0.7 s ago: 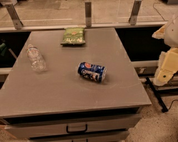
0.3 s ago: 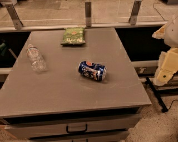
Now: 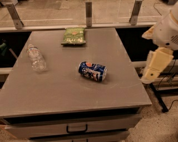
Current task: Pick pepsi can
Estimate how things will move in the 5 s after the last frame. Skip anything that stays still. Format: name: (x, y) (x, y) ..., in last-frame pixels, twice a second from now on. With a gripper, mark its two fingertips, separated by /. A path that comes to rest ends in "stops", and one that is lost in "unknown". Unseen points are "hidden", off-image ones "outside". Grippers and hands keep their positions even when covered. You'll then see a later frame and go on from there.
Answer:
robot gripper: (145, 81)/(143, 36) (110, 82)/(112, 41) (92, 85)/(97, 47) (83, 88)/(90, 54) (74, 92)/(82, 60) (78, 89)/(85, 63) (79, 87)/(85, 64) (79, 85)/(85, 67) (80, 83)/(84, 68) stops

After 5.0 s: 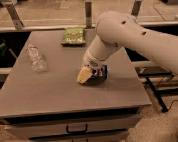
blue Pepsi can: (95, 72) (95, 72) (95, 72) (95, 72) (95, 75) (95, 79) (95, 81) (95, 78) (93, 73) (89, 63) (83, 42)
robot gripper: (81, 82)/(84, 68) (81, 81)/(84, 68) (81, 81)/(84, 68) (80, 83)/(85, 66) (79, 90)/(87, 60) (86, 87)/(93, 55) (93, 89)/(97, 54) (95, 87)/(97, 65) (94, 82)/(95, 65) (90, 73)/(92, 55) (83, 52)/(86, 33)

